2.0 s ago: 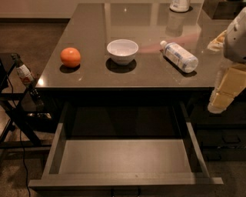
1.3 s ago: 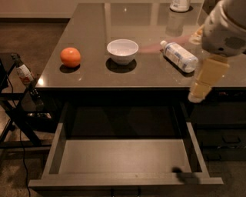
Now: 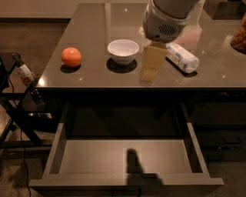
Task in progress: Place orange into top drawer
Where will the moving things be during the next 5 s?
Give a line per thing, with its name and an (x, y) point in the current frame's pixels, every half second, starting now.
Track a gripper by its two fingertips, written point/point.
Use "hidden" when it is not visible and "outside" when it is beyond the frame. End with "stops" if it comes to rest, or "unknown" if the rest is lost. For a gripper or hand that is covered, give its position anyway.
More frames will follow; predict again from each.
robot gripper with yellow fingers: (146, 83)/(141, 32) (130, 75)/(130, 27) (121, 69)/(121, 24) (115, 67)/(115, 22) (108, 65)/(109, 22) (101, 63)/(102, 21) (96, 64)/(97, 22) (86, 63)/(88, 23) (82, 62)/(83, 23) (75, 64)/(75, 28) (70, 66)/(70, 32)

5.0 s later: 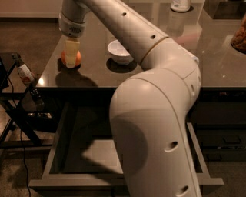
orange: (71, 57) (71, 57) (71, 57) (71, 56) (71, 55) (71, 56) (71, 56) (71, 56) (73, 58) (75, 62) (78, 65)
robot gripper with yellow fingers: (70, 66)/(70, 32) (72, 69)/(70, 36) (73, 71)/(70, 40) (70, 67)/(68, 45) (70, 64)/(68, 48) (69, 64)/(68, 48) (69, 65)/(67, 49) (69, 65)/(67, 48) (71, 68)/(69, 50) (74, 72)/(71, 53) (76, 77)/(73, 57)

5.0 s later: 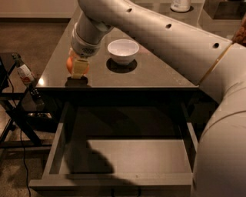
orange: (78, 65) (82, 72) (87, 80) (92, 91) (97, 108) (102, 121) (106, 127) (114, 133) (120, 137) (126, 141) (127, 143)
robot gripper with yellow fingers: (76, 77)/(73, 57) (79, 84)/(77, 62) (83, 93)/(82, 70) (86, 105)/(88, 81) (91, 122)/(96, 98) (96, 134)/(102, 111) (100, 139)/(106, 117) (109, 145)/(115, 123) (114, 148)/(121, 127) (119, 151)/(127, 132) (120, 153)/(129, 133)

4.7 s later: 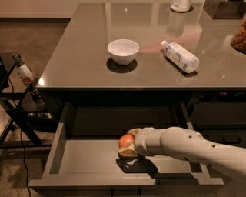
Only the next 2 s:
robot gripper with yellow fingers: (121, 152)/(130, 133) (120, 153)/(129, 133) (120, 153)/(129, 134) (119, 156)/(131, 131) (117, 164)/(139, 124)

